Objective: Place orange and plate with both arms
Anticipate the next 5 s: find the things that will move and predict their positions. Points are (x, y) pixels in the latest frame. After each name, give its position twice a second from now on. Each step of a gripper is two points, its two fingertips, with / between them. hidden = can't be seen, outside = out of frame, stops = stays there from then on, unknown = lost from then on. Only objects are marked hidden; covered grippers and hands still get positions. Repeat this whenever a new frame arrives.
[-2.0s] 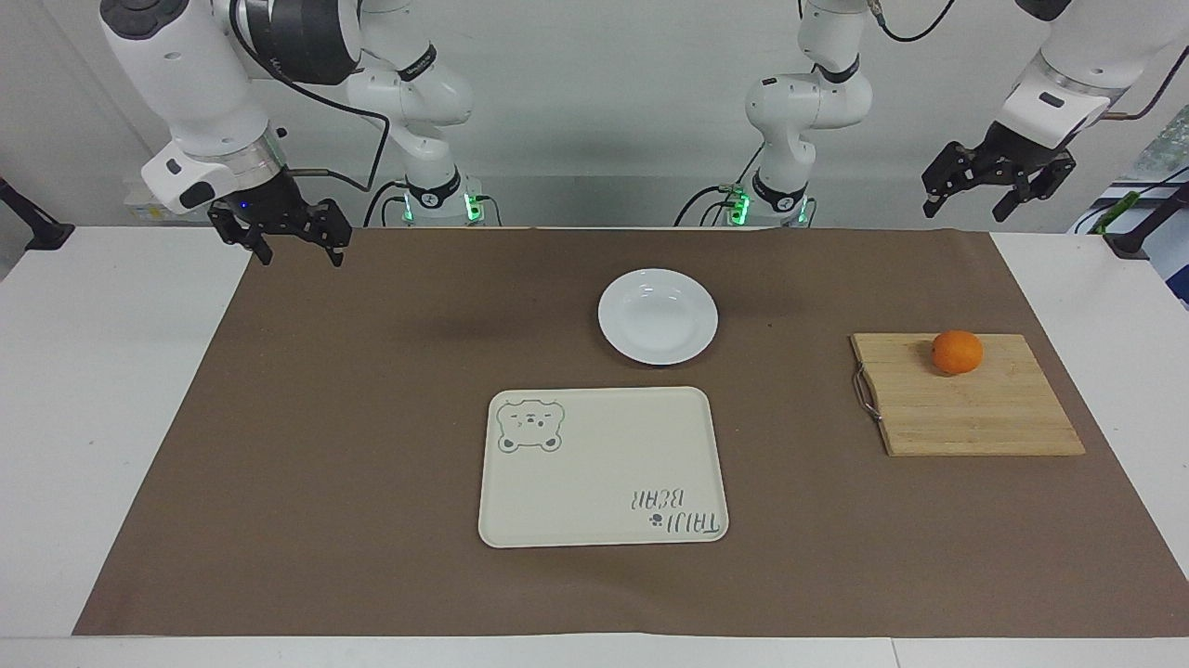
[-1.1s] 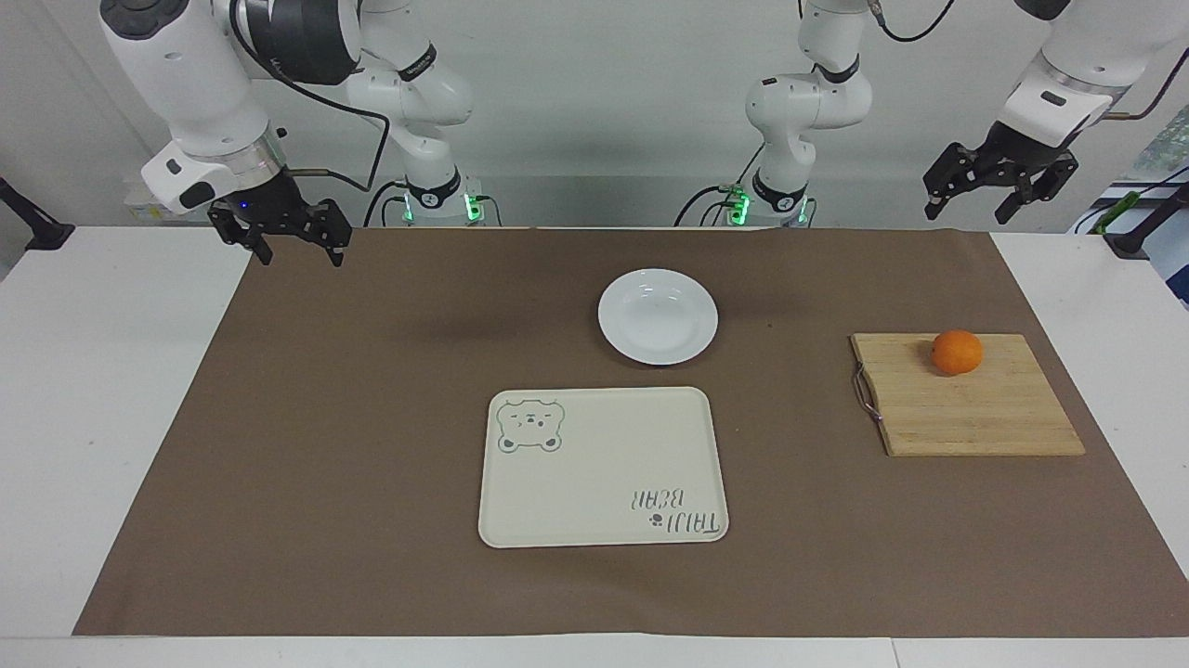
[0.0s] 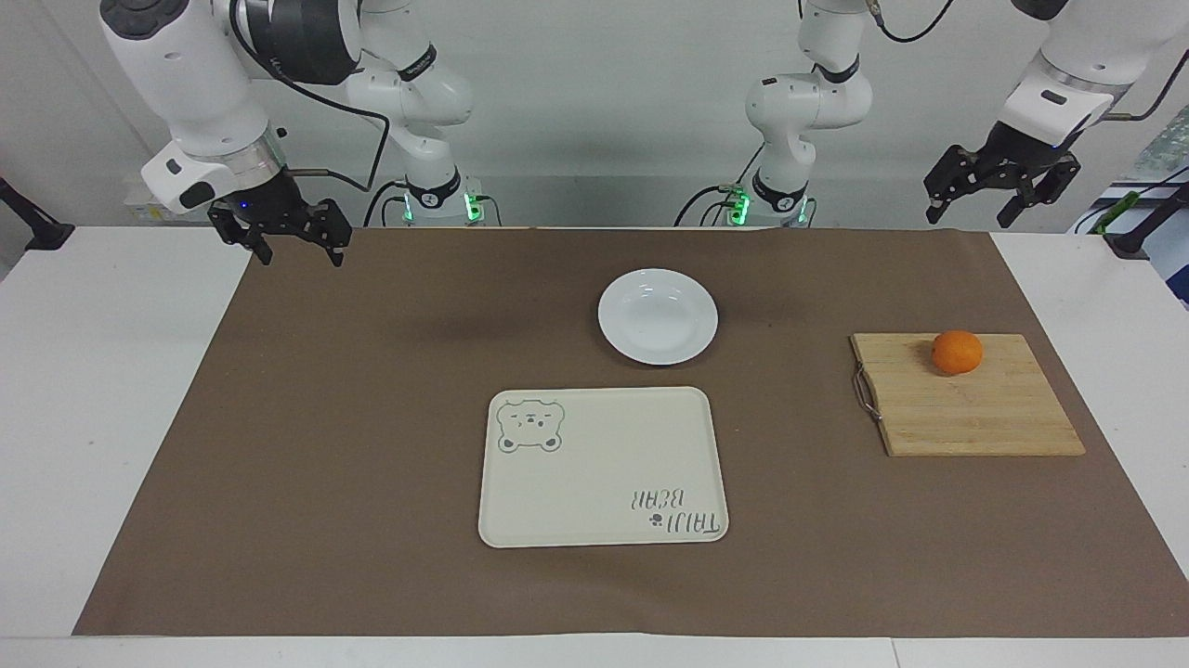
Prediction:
robot's left gripper: (937, 218)/(1003, 221) (930, 219)/(994, 222) (916, 228)/(978, 231) (917, 258)/(974, 259) (928, 282)/(981, 280) (943, 310)/(992, 305) (949, 342)/(996, 337) (951, 355)/(1000, 352) (943, 358)/(990, 355) stops

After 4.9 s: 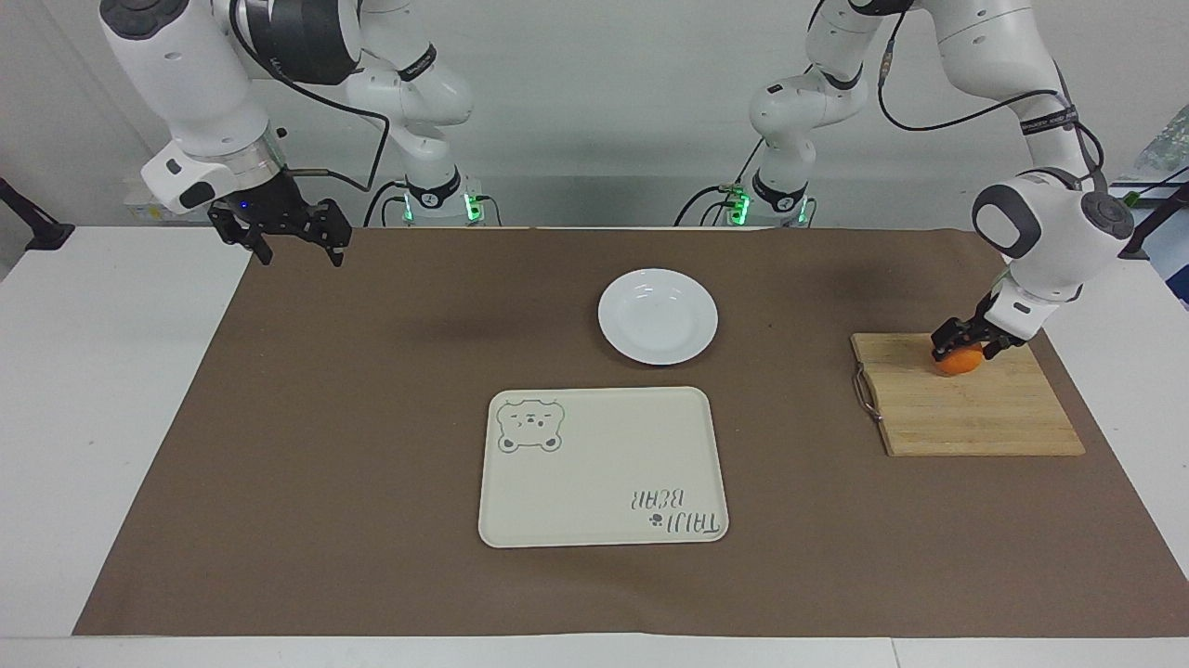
orange: (957, 353) (959, 353) (960, 353) (921, 344) (830, 321) (742, 300) (680, 296) (652, 312) stops
robot's left gripper: (941, 359)/(988, 356) (944, 360)/(981, 358) (946, 360)/(983, 358) (908, 352)/(948, 352) (807, 326)/(848, 321) (713, 303)/(752, 298) (660, 304)/(699, 301) (629, 322)/(666, 321) (631, 321)/(671, 320) (632, 314)/(678, 312) (679, 302)/(731, 298)

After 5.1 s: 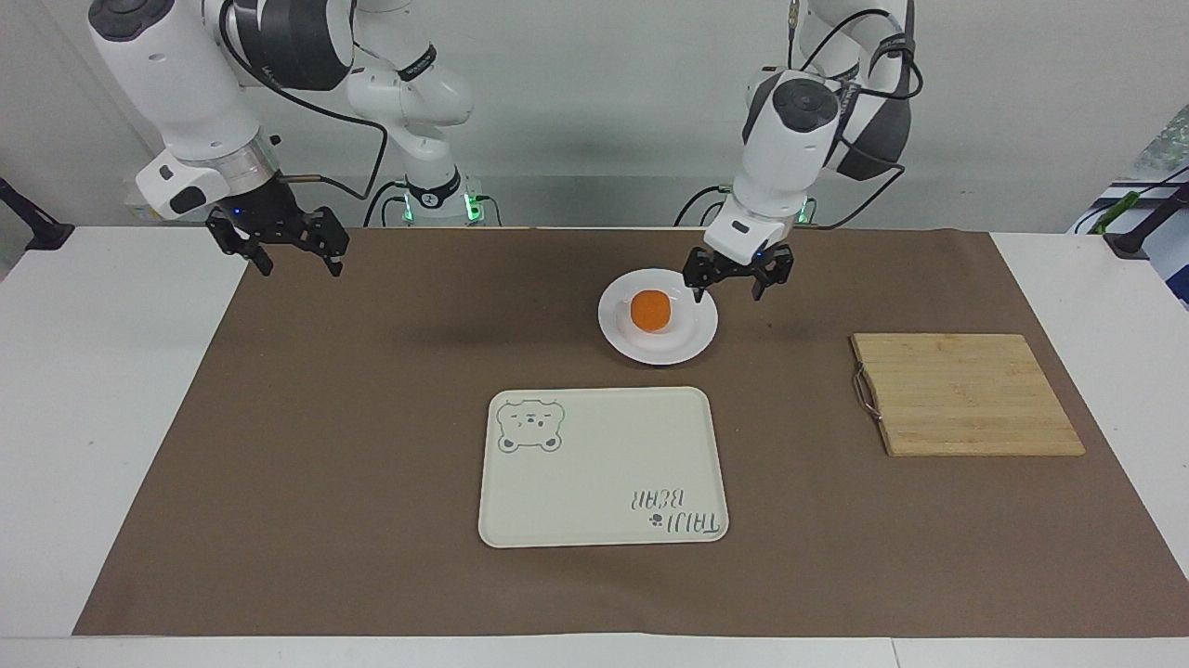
orange: (650, 310) (650, 310) (650, 310) (650, 310) (650, 310) (650, 310) (650, 310) (651, 309) (652, 302) (641, 312) (615, 341)
white plate: (658, 315) (658, 315) (658, 315) (658, 315) (658, 315) (658, 315) (658, 315) (658, 315) (657, 320) (647, 338) (624, 371)
robot's left gripper: (705, 301)/(759, 298) (800, 299)/(859, 299) (867, 281)/(927, 279) (898, 243)/(961, 244) (934, 238)/(997, 239) (962, 238)/(1026, 239) (939, 240)/(1005, 241) stops
robot's right gripper: (272, 271)/(336, 272) (326, 300)/(381, 297) (405, 327)/(452, 321) (467, 353)/(507, 347) (535, 358)/(569, 346) (570, 340)/(603, 323) (591, 322)/(615, 310) (612, 310)/(621, 306) (616, 310)/(619, 309) (608, 324)/(611, 323) (588, 354)/(590, 353)

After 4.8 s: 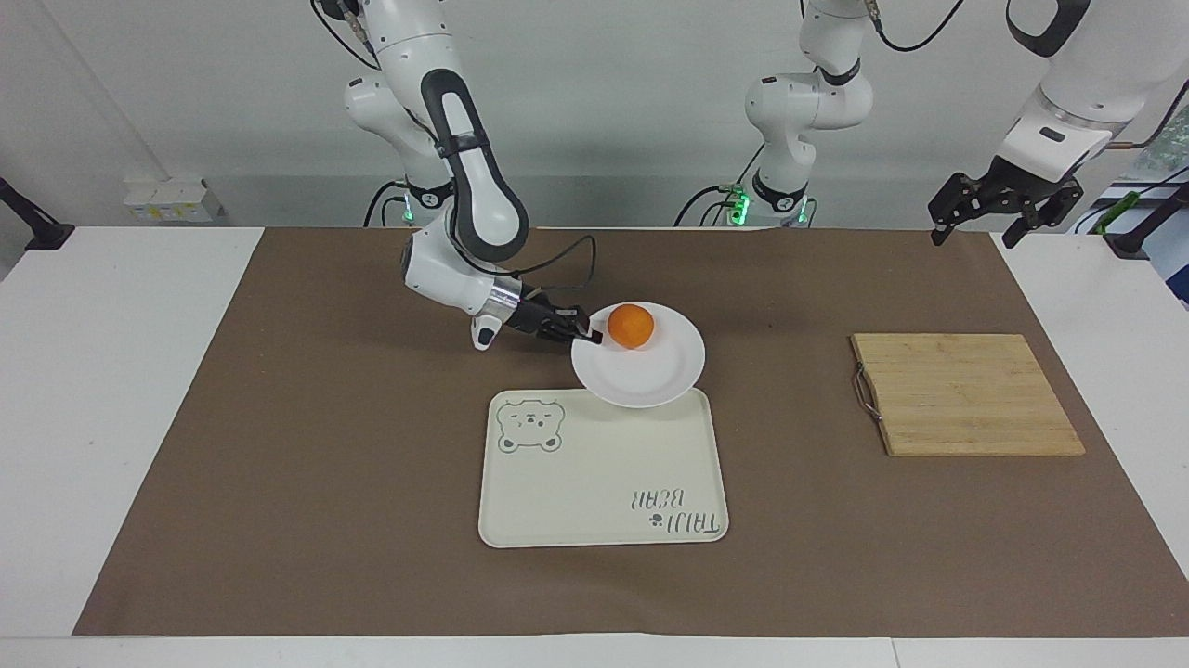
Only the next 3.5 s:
orange: (630, 327) (584, 371) (596, 411) (586, 423) stops
white plate: (637, 354) (597, 404) (605, 446) (604, 453) stops
robot's right gripper: (598, 340)/(600, 339) (557, 383)/(559, 382) (564, 422)/(567, 422) (537, 438)/(552, 439) (441, 423)/(480, 417) (293, 377)/(350, 374) (251, 285)/(316, 286) (251, 229)/(317, 230)

